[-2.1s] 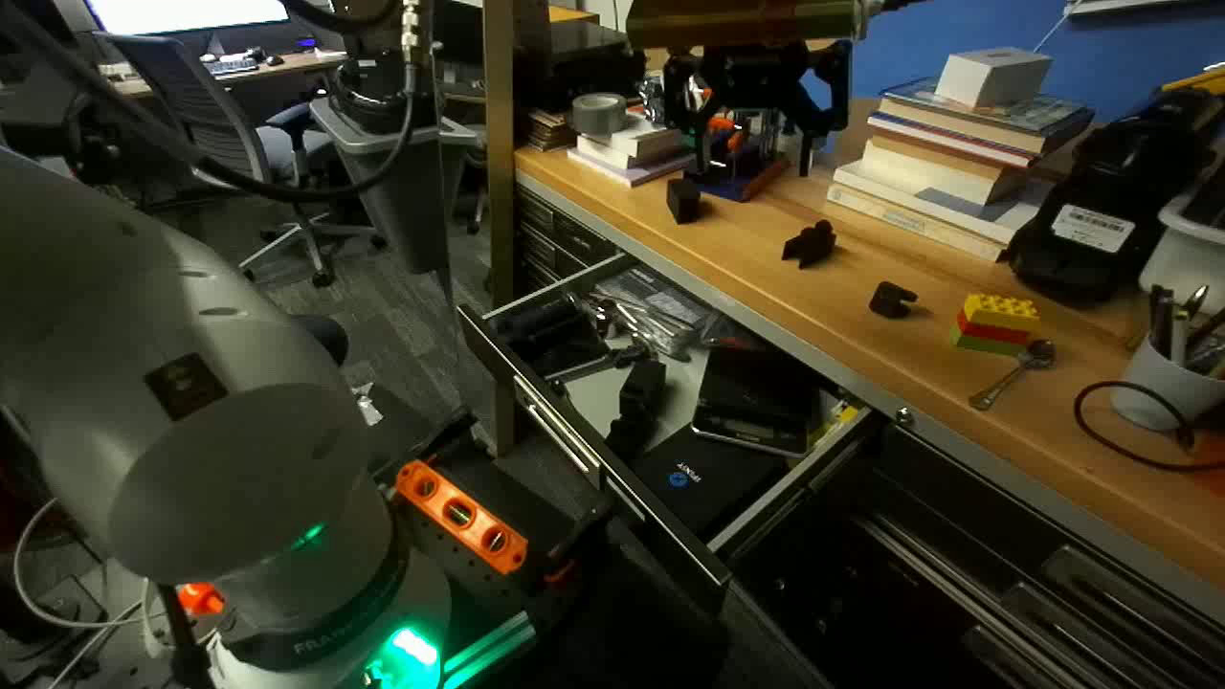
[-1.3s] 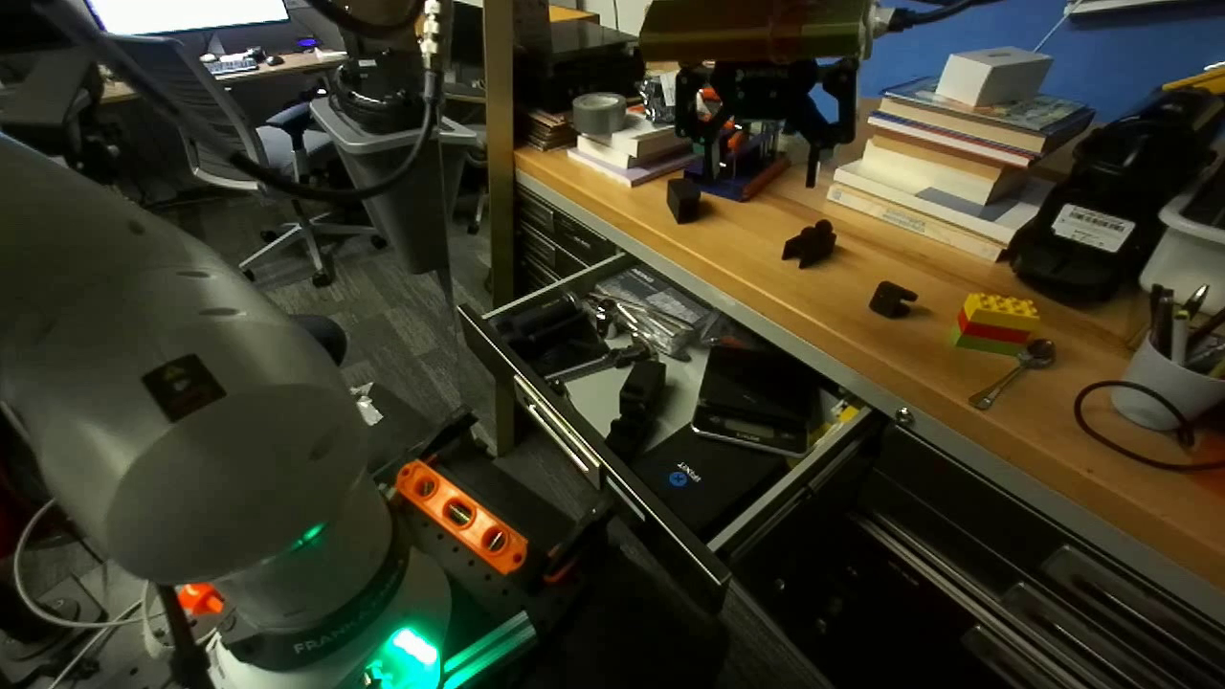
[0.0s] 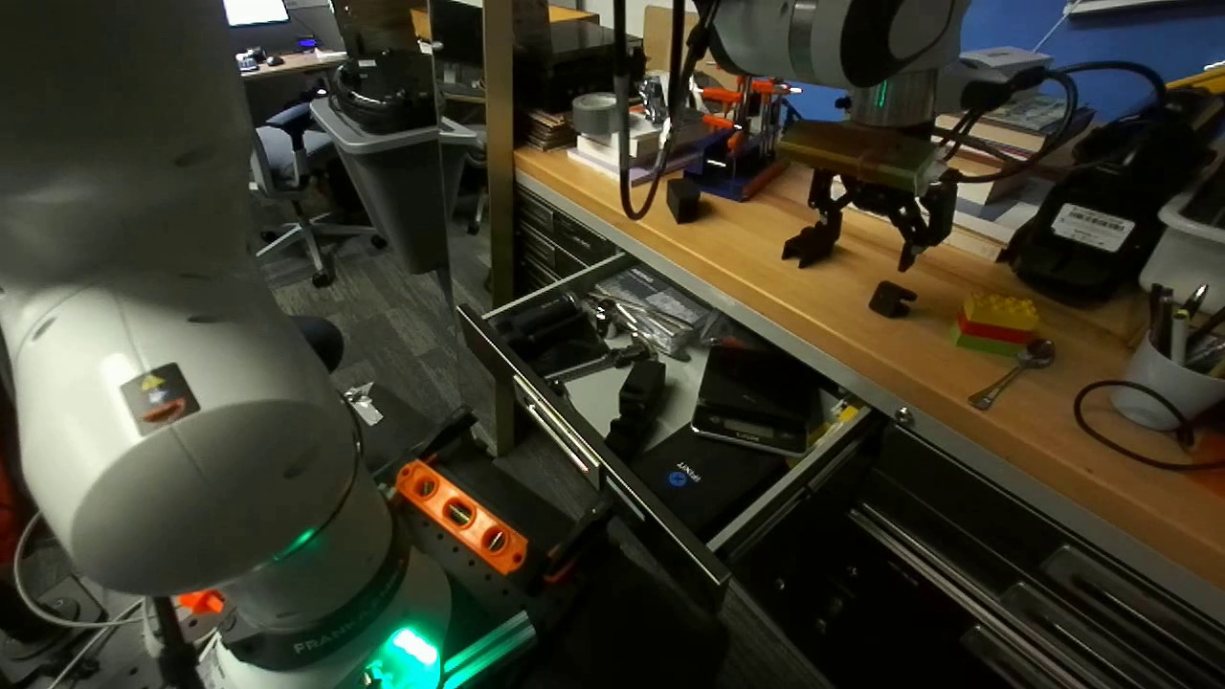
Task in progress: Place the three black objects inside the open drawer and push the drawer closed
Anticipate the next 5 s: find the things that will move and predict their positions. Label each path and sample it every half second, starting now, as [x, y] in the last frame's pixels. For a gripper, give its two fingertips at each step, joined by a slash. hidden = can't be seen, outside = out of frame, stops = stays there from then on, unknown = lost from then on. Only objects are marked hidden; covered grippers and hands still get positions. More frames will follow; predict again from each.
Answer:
small black clip: [892, 300] [892, 300] [892, 300] [891, 301] [877, 307] [812, 323] [730, 318] [675, 304] [669, 313] [669, 331] [671, 350]
gripper: [904, 268]/[835, 244] [903, 296]/[841, 265] [912, 318]/[854, 285] [911, 321]/[875, 300] [891, 321]/[872, 310] [820, 346]/[800, 334] [729, 333]/[711, 320] [675, 316]/[660, 304] [676, 321]/[663, 310] [687, 353]/[675, 341] [684, 373]/[673, 361]

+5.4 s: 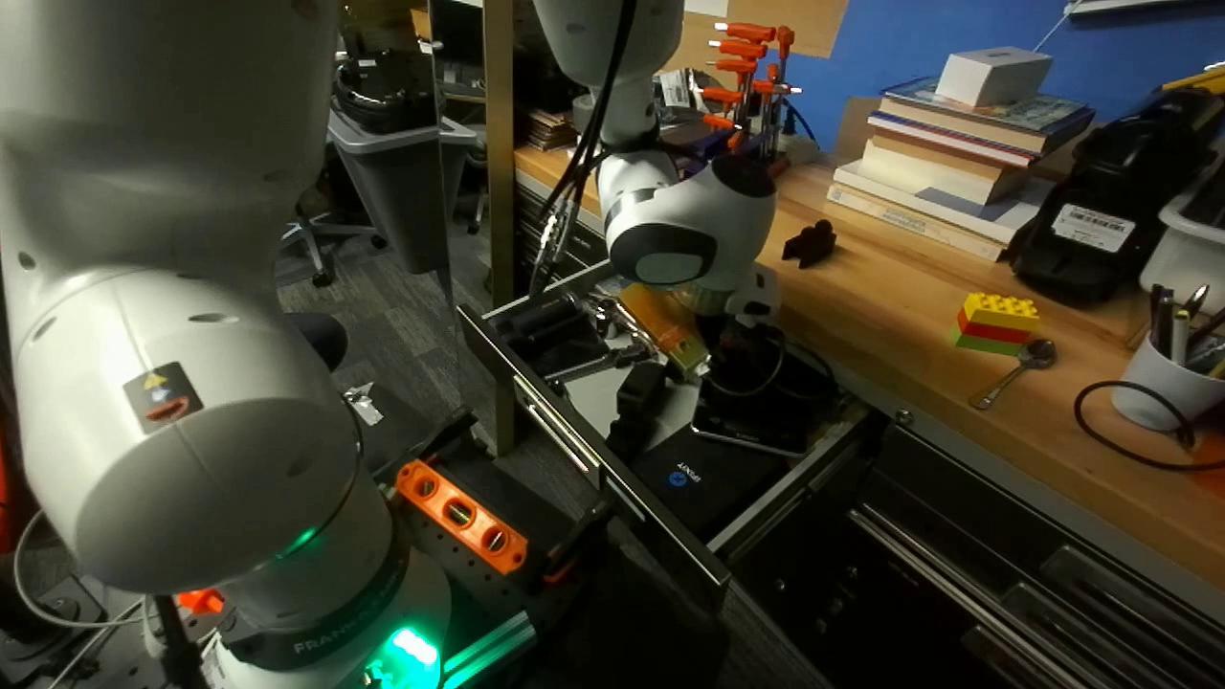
long black bracket: [810, 243] [810, 243] [810, 243] [810, 243] [810, 243] [810, 243] [810, 244] [812, 254] [762, 268] [722, 300] [711, 316]
gripper: [687, 375]/[673, 361] [717, 370]/[681, 336] [775, 304]/[725, 273] [790, 224]/[737, 195] [816, 236]/[764, 210] [845, 253]/[794, 230] [838, 263]/[804, 248] [829, 269]/[807, 260] [777, 285]/[756, 274] [733, 318]/[710, 305] [739, 356]/[715, 343]

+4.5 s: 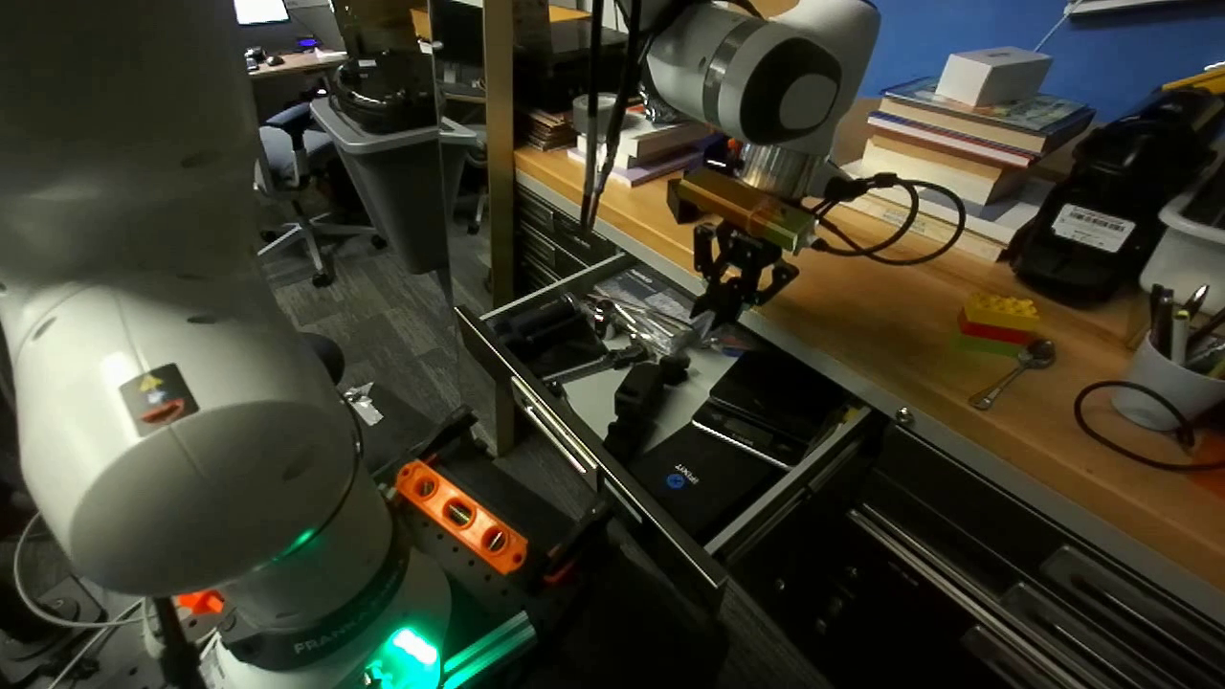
long black bracket: [720, 302] [710, 317] [700, 331] [691, 345] [688, 359] [692, 369] [694, 376] stops
gripper: [732, 321]/[710, 308] [739, 358]/[715, 345] [722, 362]/[700, 350] [693, 358]/[671, 347] [695, 367]/[674, 356] [703, 371]/[681, 361] [717, 378]/[680, 360] [735, 359]/[684, 333] [718, 299]/[665, 270] [682, 241]/[635, 213] [676, 214]/[640, 189]

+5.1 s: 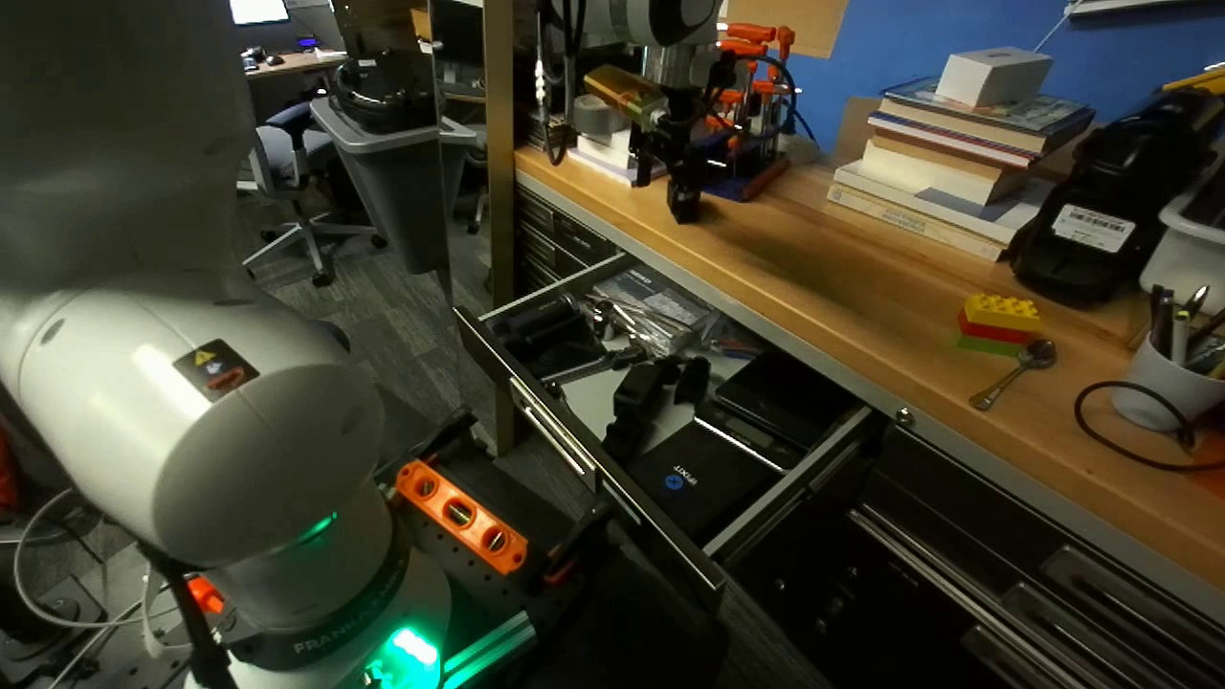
black block: [683, 199] [683, 199] [683, 199] [683, 199] [683, 199] [683, 199] [693, 211] [706, 225] [718, 239] [688, 276] [651, 313]
gripper: [678, 211]/[645, 187] [673, 194]/[628, 179] [677, 184]/[623, 177] [705, 176]/[652, 179] [706, 192]/[656, 195] [704, 200]/[655, 203] [695, 208]/[663, 210] [709, 217]/[682, 216] [735, 250]/[705, 244] [709, 286]/[680, 273] [662, 331]/[637, 312]

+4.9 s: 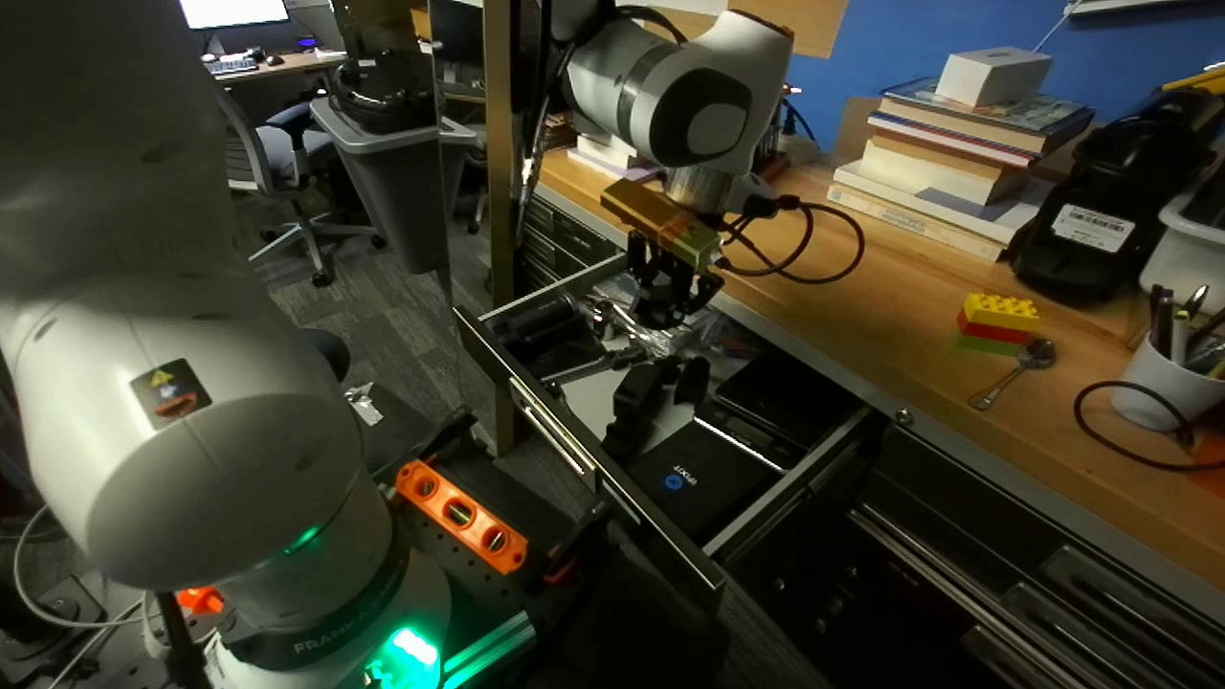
black block: [656, 310] [617, 332] [601, 339] [593, 357] [592, 371] [592, 383] stops
gripper: [667, 326]/[642, 308] [624, 348]/[602, 326] [602, 353]/[581, 330] [598, 372]/[579, 350] [598, 380]/[580, 358] [607, 390]/[581, 358] [636, 398]/[605, 358] [661, 402]/[647, 359] [690, 396]/[697, 353] [671, 403]/[704, 367] [632, 441]/[690, 421]

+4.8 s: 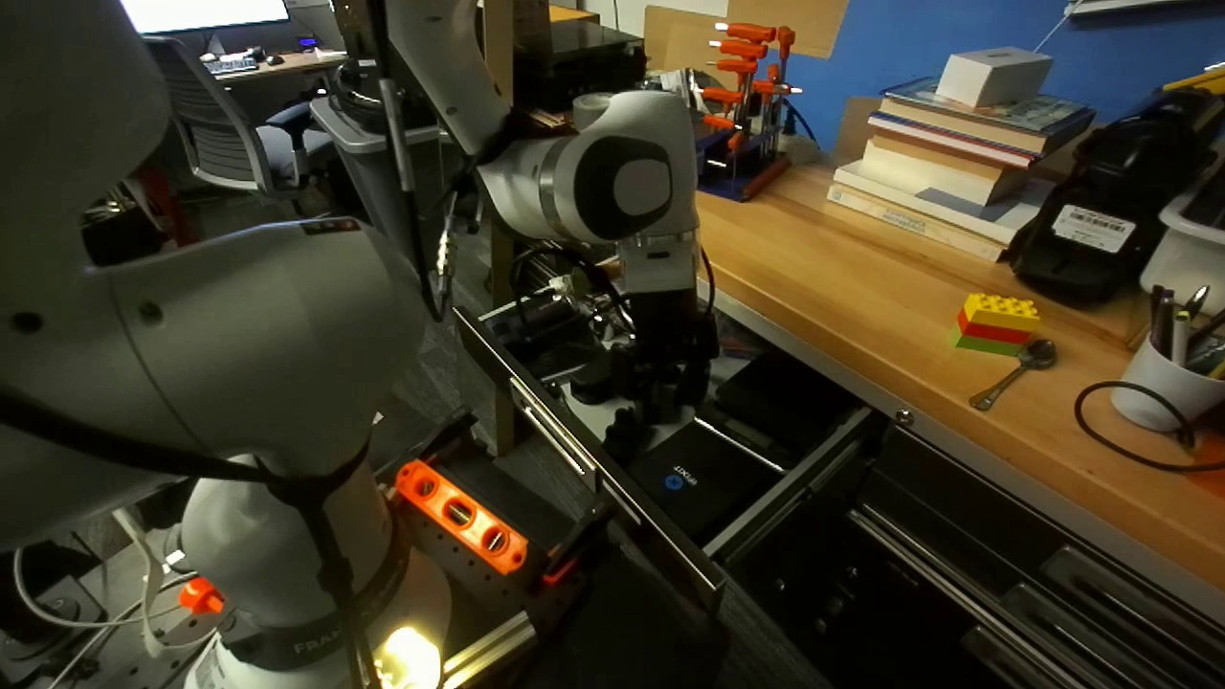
black metal drawer: [658, 413] [658, 413] [658, 413] [658, 413] [669, 409] [697, 398] [724, 386] [745, 374] stops
black digital scale: [775, 410] [775, 410] [775, 410] [775, 410] [785, 402] [809, 384] [833, 366] hidden hidden hidden hidden
gripper: [647, 421]/[695, 393] [584, 462]/[653, 458] [528, 446]/[596, 454] [524, 425]/[584, 424] [534, 425]/[585, 408] [576, 436]/[613, 401] [632, 391]/[650, 349] [653, 357]/[659, 313] [667, 351]/[668, 305] [671, 378]/[672, 329] [656, 433]/[661, 386]

